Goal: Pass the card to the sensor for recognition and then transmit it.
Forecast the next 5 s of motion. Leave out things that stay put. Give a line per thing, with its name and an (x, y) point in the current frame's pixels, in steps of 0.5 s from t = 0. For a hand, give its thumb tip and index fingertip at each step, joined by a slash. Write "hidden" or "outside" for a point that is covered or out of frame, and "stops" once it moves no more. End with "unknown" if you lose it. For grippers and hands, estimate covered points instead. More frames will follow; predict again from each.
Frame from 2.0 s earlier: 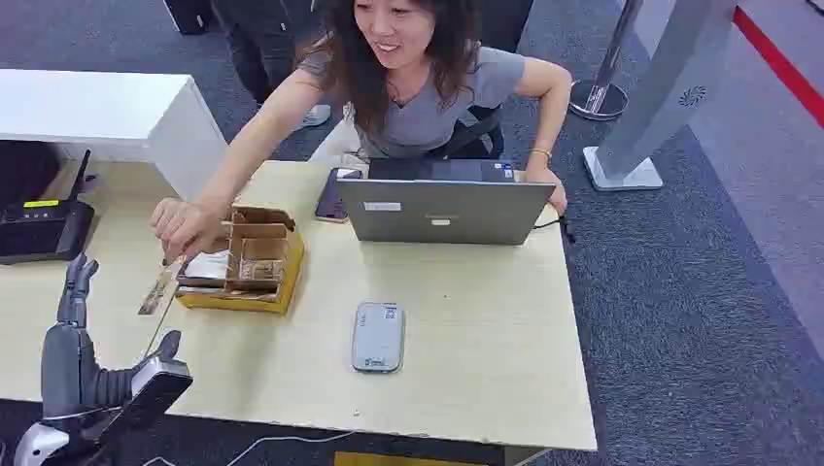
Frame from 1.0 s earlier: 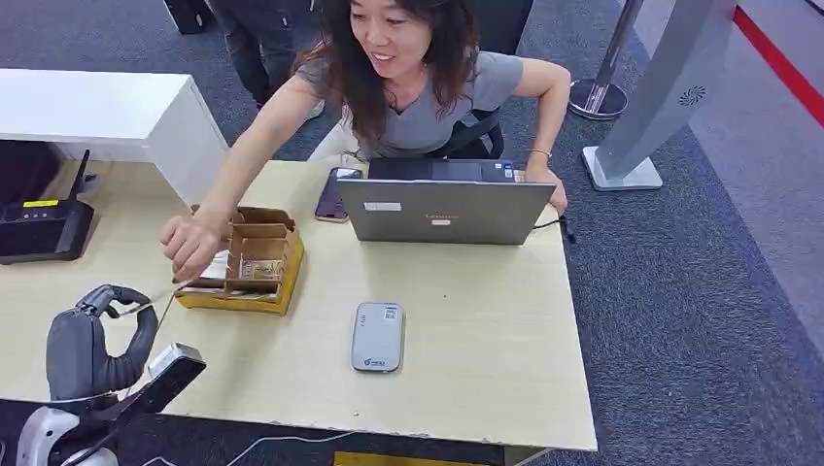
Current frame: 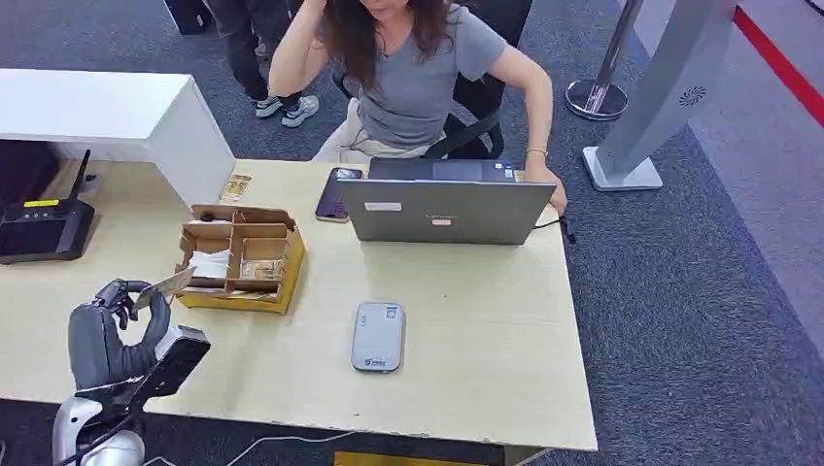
gold printed card: (165, 287) (214, 272) (247, 273) (285, 280) (300, 283) (300, 283) (310, 285) (337, 290) (364, 295) (380, 297) hidden
robot hand: (157, 295)/(151, 286) (209, 279)/(200, 270) (239, 283)/(227, 271) (276, 287)/(265, 274) (292, 290)/(281, 277) (294, 291)/(285, 278) (306, 292)/(300, 279) (336, 295)/(336, 282) (367, 298)/(372, 285) (382, 298)/(392, 285) (376, 294)/(387, 280)
human hand on the left: outside (342, 4)/(336, 0) outside outside (303, 160)/(295, 165) (305, 168)/(299, 172) (308, 174)/(301, 178) stops

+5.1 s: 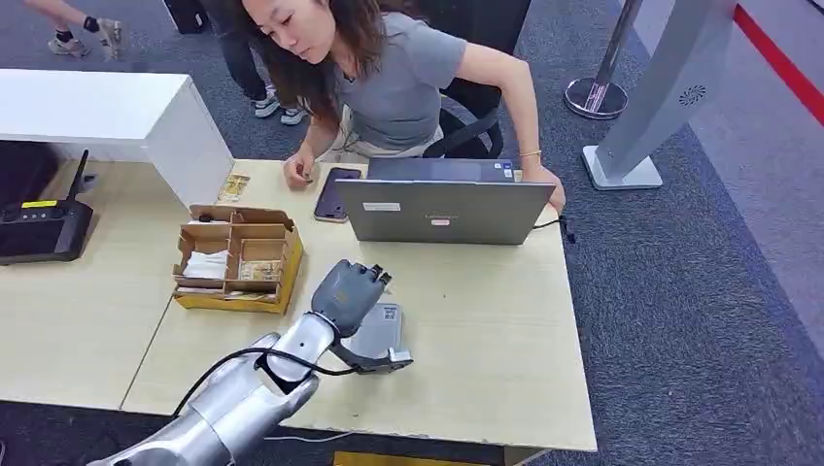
robot hand: (375, 293)/(386, 279) (383, 299)/(395, 286) (391, 305)/(404, 292) (395, 313)/(409, 301) (397, 322)/(412, 310) (400, 330)/(414, 319) (403, 335)/(417, 323) (402, 341)/(416, 330) (397, 341)/(411, 331) (395, 341)/(409, 331) (387, 336)/(399, 325)

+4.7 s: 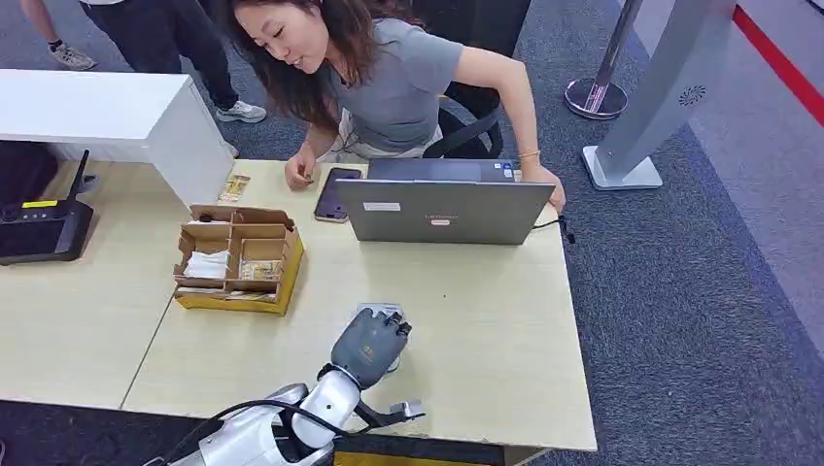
gold printed card: hidden hidden hidden hidden (376, 277) (337, 230) (306, 205) (284, 189) (284, 161) (282, 169) (276, 191)
robot hand: (393, 339)/(407, 328) (382, 335)/(394, 323) (385, 332)/(396, 321) (388, 311)/(399, 299) (383, 283)/(393, 270) (340, 238)/(349, 225) (306, 213)/(314, 199) (282, 197)/(289, 183) (277, 202)/(276, 150) (278, 209)/(271, 120) (279, 216)/(271, 127)
human hand on the left: (310, 176)/(304, 180) (312, 176)/(305, 182) (302, 183)/(307, 193) (304, 195)/(312, 207) (306, 204)/(315, 217) (304, 198)/(310, 209) (302, 190)/(296, 201) (296, 182)/(285, 194) (288, 156)/(281, 168) (284, 155)/(276, 164) (286, 175)/(274, 179)

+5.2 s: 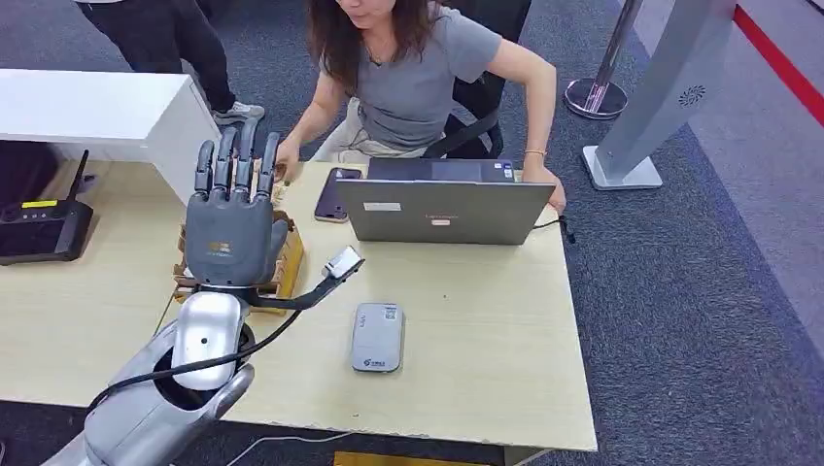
gold printed card: (276, 192) (278, 189) (268, 176) stops
robot hand: (281, 223)/(273, 134) (288, 296)/(303, 218) (254, 336)/(270, 263) (247, 336)/(263, 263) (240, 335)/(256, 263) (233, 335)/(249, 264) (228, 340)/(245, 275) (230, 336)/(246, 273) (232, 332)/(248, 270) (232, 327)/(246, 267) (237, 318)/(248, 258)
human hand on the left: (287, 179)/(276, 182) (290, 179)/(277, 182) (278, 175)/(265, 180) (287, 182)/(276, 189) (296, 190)/(288, 198) (305, 197)/(299, 207) (323, 205)/(313, 218) (318, 204)/(308, 217) (312, 204)/(304, 217) stops

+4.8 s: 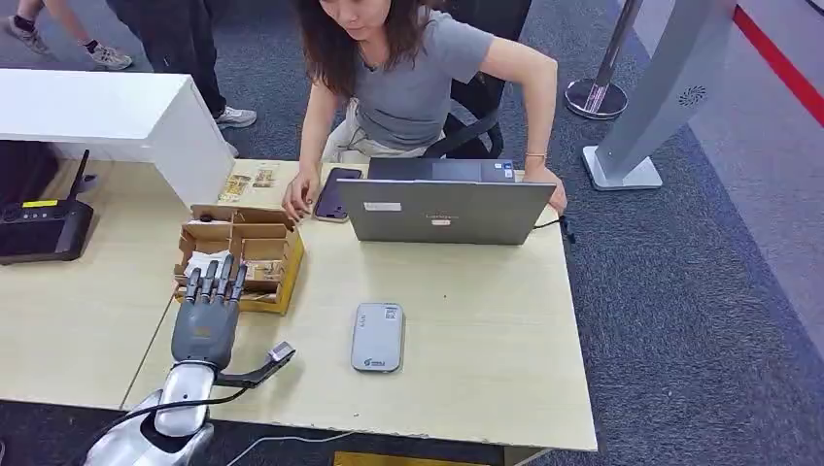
robot hand: (230, 324)/(243, 266) (246, 308)/(255, 246) (259, 303)/(269, 255) (259, 294)/(265, 270) (262, 294)/(268, 266) (266, 298)/(276, 249) (276, 304)/(289, 243) (282, 313)/(299, 252) (274, 322)/(290, 262) (265, 331)/(280, 272) (251, 334)/(264, 275)
human hand on the left: (309, 205)/(299, 219) (310, 206)/(299, 220) (310, 206)/(299, 220) (310, 206)/(299, 220) (310, 206)/(299, 220) (309, 205)/(299, 219) (307, 203)/(298, 218) (304, 200)/(296, 214) (303, 198)/(296, 209) (303, 195)/(296, 203) (303, 195)/(297, 201)

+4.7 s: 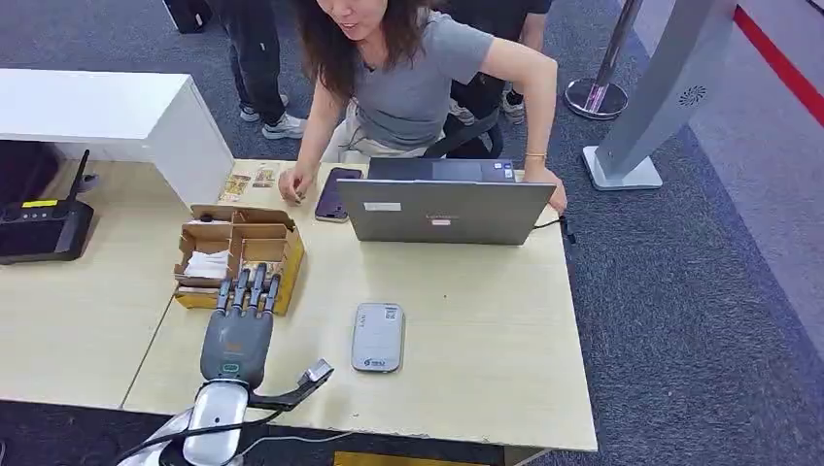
robot hand: (261, 335)/(277, 275) (244, 333)/(256, 274) (227, 332)/(234, 273) (200, 324)/(201, 266) (218, 330)/(221, 260) (217, 338)/(221, 269) (214, 340)/(220, 272) (213, 337)/(221, 270) (217, 331)/(225, 266) (223, 324)/(230, 260) (225, 322)/(232, 256)

